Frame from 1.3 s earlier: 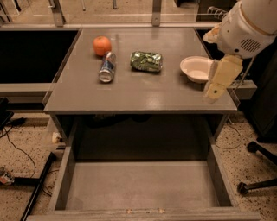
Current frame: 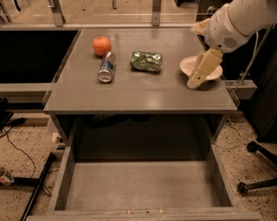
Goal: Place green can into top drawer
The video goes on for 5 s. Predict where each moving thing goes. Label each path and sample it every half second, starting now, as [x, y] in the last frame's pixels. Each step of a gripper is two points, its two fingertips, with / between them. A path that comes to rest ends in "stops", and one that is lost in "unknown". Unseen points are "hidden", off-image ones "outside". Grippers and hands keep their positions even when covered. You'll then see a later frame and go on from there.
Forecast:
crumpled green can: [146, 62] [146, 62] [146, 62] [146, 62] [146, 62] [146, 62] [146, 62] [146, 61] [145, 61] [144, 59] [150, 55]
robot gripper with cream fingers: [191, 86]/[192, 29] [178, 77]/[179, 24] [169, 75]/[170, 28] [161, 75]/[165, 34] [156, 76]/[161, 40] [152, 73]/[156, 48] [151, 69]/[155, 51] [151, 68]/[155, 51] [150, 68]/[153, 51] [149, 66]/[153, 49] [155, 63]/[160, 45]

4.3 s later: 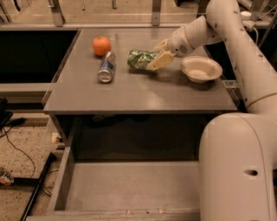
crumpled green can: [143, 60] [147, 56] [155, 53] [165, 57] [171, 77] [178, 97] [185, 114] [180, 132] [177, 147] [171, 148] [165, 151]
robot gripper with cream fingers: [148, 67]/[152, 50] [153, 64]/[157, 46] [161, 62]/[166, 42] [171, 68]/[177, 45] [176, 89]/[181, 64] [182, 110]/[190, 85] [187, 129]/[197, 103] [184, 146]/[192, 121] [180, 162]/[188, 138] [172, 161]/[181, 140] [167, 163]/[175, 143]

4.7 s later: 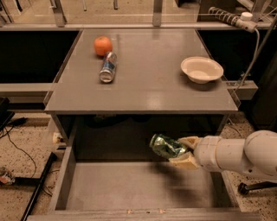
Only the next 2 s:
crumpled green can: [169, 148] [164, 152] [159, 157] [156, 159] [156, 158]
robot gripper with cream fingers: [170, 160]/[178, 140] [165, 165]/[173, 145] [160, 169]/[168, 150] [157, 171]/[165, 152] [158, 170]/[165, 151]

